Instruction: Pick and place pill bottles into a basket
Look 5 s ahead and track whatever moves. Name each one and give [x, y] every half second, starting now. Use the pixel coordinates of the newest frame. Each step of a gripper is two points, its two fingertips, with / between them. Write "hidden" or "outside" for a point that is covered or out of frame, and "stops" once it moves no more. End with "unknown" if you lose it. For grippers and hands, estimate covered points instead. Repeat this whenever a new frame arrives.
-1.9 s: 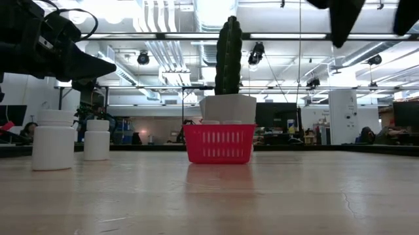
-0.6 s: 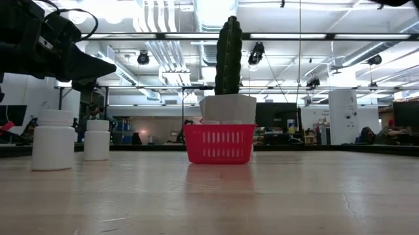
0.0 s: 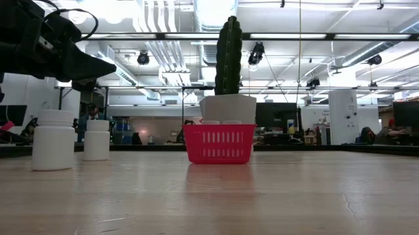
white pill bottle: hidden hidden hidden hidden hidden hidden [368, 89] [283, 68] [252, 75] [237, 86] [233, 105]
robot's right gripper: outside outside outside outside outside outside [369, 73]/[341, 78] [290, 61]/[278, 65] [255, 75]/[248, 76] [239, 81]/[234, 81] [236, 103]/[232, 102]

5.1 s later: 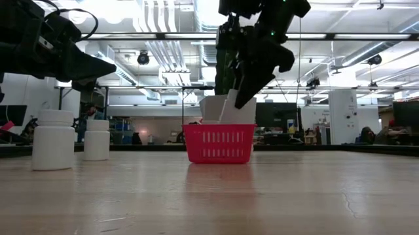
red plastic basket: [219, 144] [219, 144] [225, 144] [228, 144] [228, 144] [231, 144] [234, 144] [236, 144] [237, 144] [241, 144] [242, 144]
white pill bottle: [232, 110] [238, 112] [240, 122] [241, 127] [240, 130] [241, 133] [241, 136] [241, 139] [243, 139] [249, 139] [251, 137]
robot's right gripper: [237, 106]/[233, 105] [243, 109]/[238, 108] [244, 117]/[239, 116] [244, 121]/[239, 120] [245, 126]/[239, 124] [251, 128]/[244, 126] [242, 118]/[236, 116] [233, 112]/[224, 110] [236, 126]/[226, 124] [239, 149]/[229, 144] [234, 135]/[225, 131]

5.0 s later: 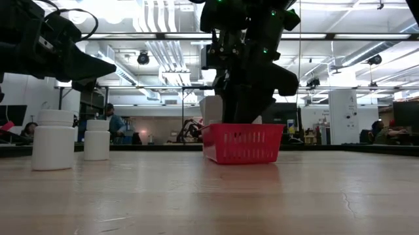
robot's right gripper: [234, 135]/[225, 131] [243, 138]/[232, 133] [243, 138]/[231, 131] [245, 137]/[232, 131] [246, 136]/[231, 128] [246, 133]/[233, 124] [242, 130]/[230, 120] [224, 111]/[215, 104] [218, 89]/[211, 86] [236, 33]/[229, 39] [278, 22]/[268, 29]

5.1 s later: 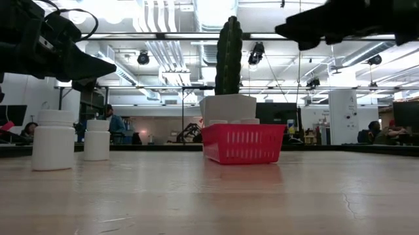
robot's left gripper: [113, 71]/[113, 71] [113, 71]/[113, 71] [113, 71]/[113, 71] [113, 71]/[113, 71] [115, 58]/[115, 58] [116, 55]/[116, 55] [117, 64]/[117, 64] [122, 61]/[122, 61] [131, 61]/[127, 54] [136, 48]/[123, 30] [137, 29]/[106, 11]
robot's right gripper: [284, 24]/[274, 31] [312, 20]/[300, 28] [323, 25]/[312, 33] [333, 32]/[321, 40] [336, 43]/[324, 50] [338, 41]/[326, 48] [346, 43]/[333, 50] stops

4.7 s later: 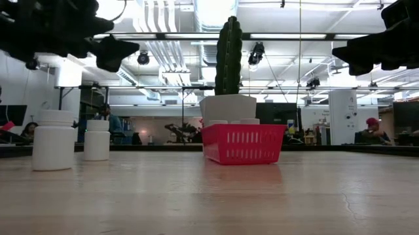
robot's left gripper: [137, 40]/[115, 22] [136, 17]/outside [125, 5]/outside [86, 16]/outside [38, 38]/outside [23, 45]/outside [14, 74]/outside outside outside outside outside

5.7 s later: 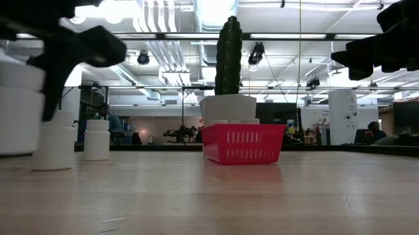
red plastic basket: [243, 144] [243, 144] [243, 144] [243, 144] [243, 144] [243, 144] [243, 144] [242, 144] [239, 144] [232, 144] [228, 144]
white pill bottle: [12, 109] [107, 74] [165, 70] [198, 67] [221, 79] [226, 97] [226, 106] [224, 121] [222, 130] [220, 133] [220, 137]
robot's left gripper: [46, 115]/outside [134, 80]/[108, 75] [185, 71]/[170, 68] [211, 70]/[201, 69] [231, 87]/[222, 88] [232, 102]/[224, 105] [236, 104]/[228, 107] [233, 125]/[224, 129] [231, 127]/[222, 131] [227, 133]/[218, 138] [228, 130]/[219, 136]

